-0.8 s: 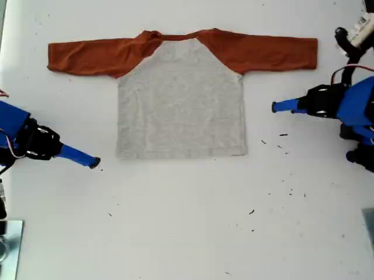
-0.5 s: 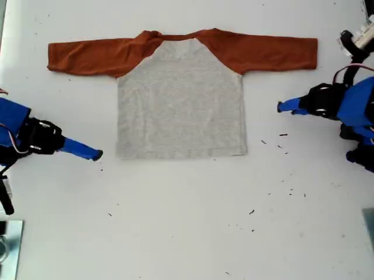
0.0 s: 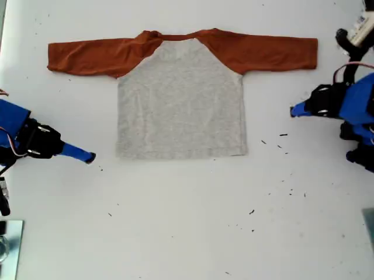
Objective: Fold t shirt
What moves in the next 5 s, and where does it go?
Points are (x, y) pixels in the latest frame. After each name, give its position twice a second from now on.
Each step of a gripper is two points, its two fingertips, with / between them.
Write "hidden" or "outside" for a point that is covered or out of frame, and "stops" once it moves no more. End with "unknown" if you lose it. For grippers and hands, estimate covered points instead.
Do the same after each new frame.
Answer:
robot's left gripper: (90, 160)/(90, 160) (91, 160)/(91, 160) (91, 160)/(91, 160) (91, 159)/(91, 159) (92, 158)/(92, 158) (92, 157)/(92, 158) (95, 131)/(95, 131) (59, 58)/(80, 42) (48, 46)/(65, 32) (66, 67)/(81, 56) (68, 47)/(68, 47)
robot's right gripper: (298, 112)/(296, 112) (333, 43)/(304, 40) (322, 51)/(309, 51) (319, 40)/(316, 41) (214, 94)/(207, 98) (265, 76)/(257, 78) (286, 118)/(284, 118) stops

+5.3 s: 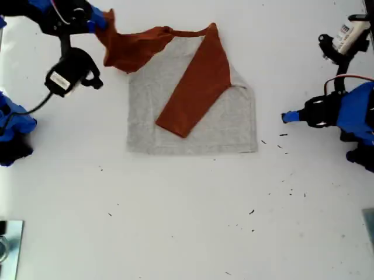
grey shirt with orange sleeves: (183, 91) (192, 96) (192, 96) (192, 96) (192, 96) (192, 96) (192, 97) (189, 122) (181, 114) (170, 87) (170, 87)
robot's left gripper: (112, 33)/(112, 33) (203, 89)/(217, 90) (132, 71)/(136, 70) (97, 121)/(97, 121) (111, 126)/(126, 126) (125, 137)/(140, 139) (136, 138)/(138, 138) (136, 167)/(136, 168) (133, 156)/(134, 156) (107, 71)/(123, 65) (103, 111)/(109, 109)
robot's right gripper: (288, 118)/(286, 119) (288, 118)/(286, 119) (288, 118)/(286, 119) (289, 119)/(287, 119) (285, 115)/(261, 117) (258, 132)/(234, 138) (251, 137)/(245, 138) (249, 152)/(246, 153) (239, 128)/(237, 129) (271, 54)/(252, 47) (287, 111)/(272, 111)

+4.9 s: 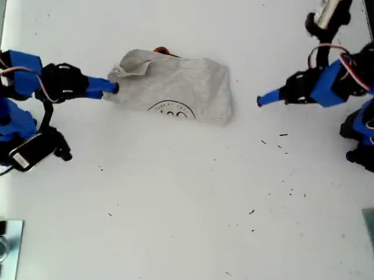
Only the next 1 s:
robot's left gripper: (108, 96)/(116, 93) (99, 140)/(102, 139) (97, 145)/(99, 144)
robot's right gripper: (282, 98)/(264, 97) (290, 125)/(281, 124) (288, 121)/(281, 125)

